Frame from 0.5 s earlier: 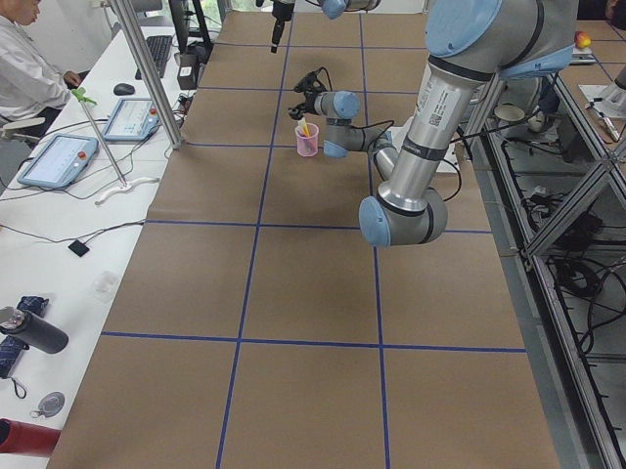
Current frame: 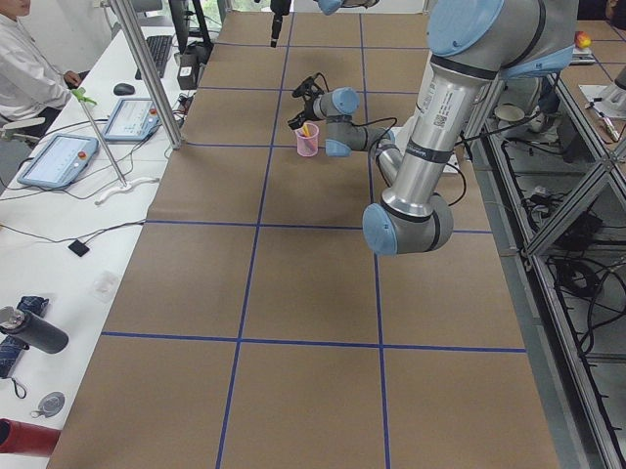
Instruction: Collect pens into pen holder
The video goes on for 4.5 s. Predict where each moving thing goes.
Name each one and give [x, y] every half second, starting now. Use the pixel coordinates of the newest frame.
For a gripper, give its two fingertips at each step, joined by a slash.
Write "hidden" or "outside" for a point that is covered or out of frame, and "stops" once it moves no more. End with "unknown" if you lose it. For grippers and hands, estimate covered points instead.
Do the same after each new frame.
robot's left gripper: [290, 124]/[305, 109] [286, 146]/[301, 132] [267, 196]/[287, 181] [257, 265]/[280, 242] [285, 330]/[300, 299] [296, 352]/[305, 317] [300, 354]/[306, 319] stops
robot's right gripper: [273, 50]/[275, 41] [279, 35]/[278, 25] [294, 16]/[290, 6] [317, 5]/outside [331, 9]/[329, 0] stops

